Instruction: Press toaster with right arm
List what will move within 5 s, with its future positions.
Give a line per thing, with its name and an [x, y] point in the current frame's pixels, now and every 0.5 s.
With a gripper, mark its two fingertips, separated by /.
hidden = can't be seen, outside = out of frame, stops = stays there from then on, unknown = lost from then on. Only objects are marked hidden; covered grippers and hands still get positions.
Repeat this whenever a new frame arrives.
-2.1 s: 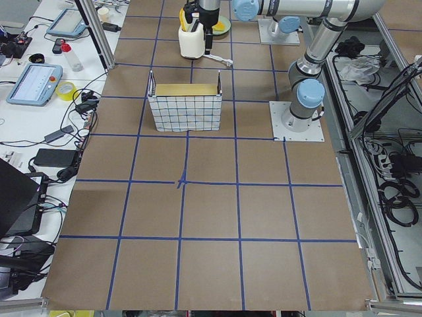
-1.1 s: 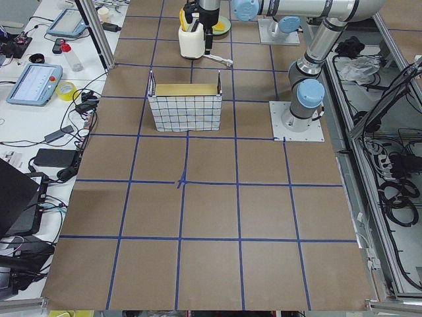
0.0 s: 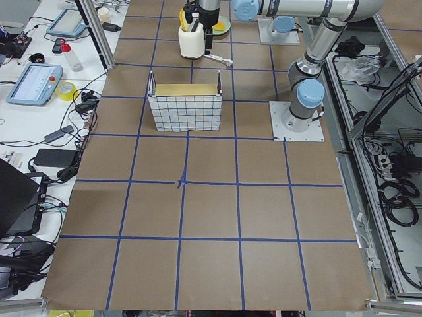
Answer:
robot's right gripper: outside outside outside [200, 0]/[200, 0] [201, 2]/[201, 2] [199, 6]/[199, 6] [197, 6]/[197, 6] [197, 9]/[197, 9] [197, 11]/[197, 11] stops

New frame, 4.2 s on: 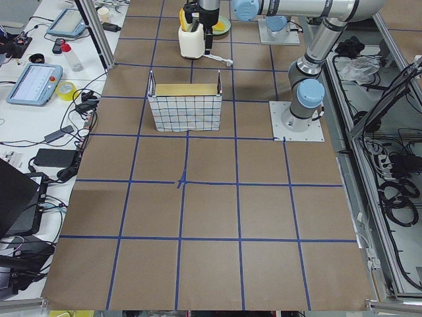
yellow bread slice: [184, 20] [185, 23] [185, 25] [186, 27] [186, 28] [187, 30] [187, 31] [185, 25] [183, 22] stops
robot's right gripper: [196, 11]/[197, 11] [197, 12]/[197, 12] [198, 14]/[198, 14] [199, 17]/[199, 17] [200, 20]/[200, 20] [200, 22]/[200, 22] [200, 21]/[200, 21] [196, 5]/[196, 5] outside outside outside

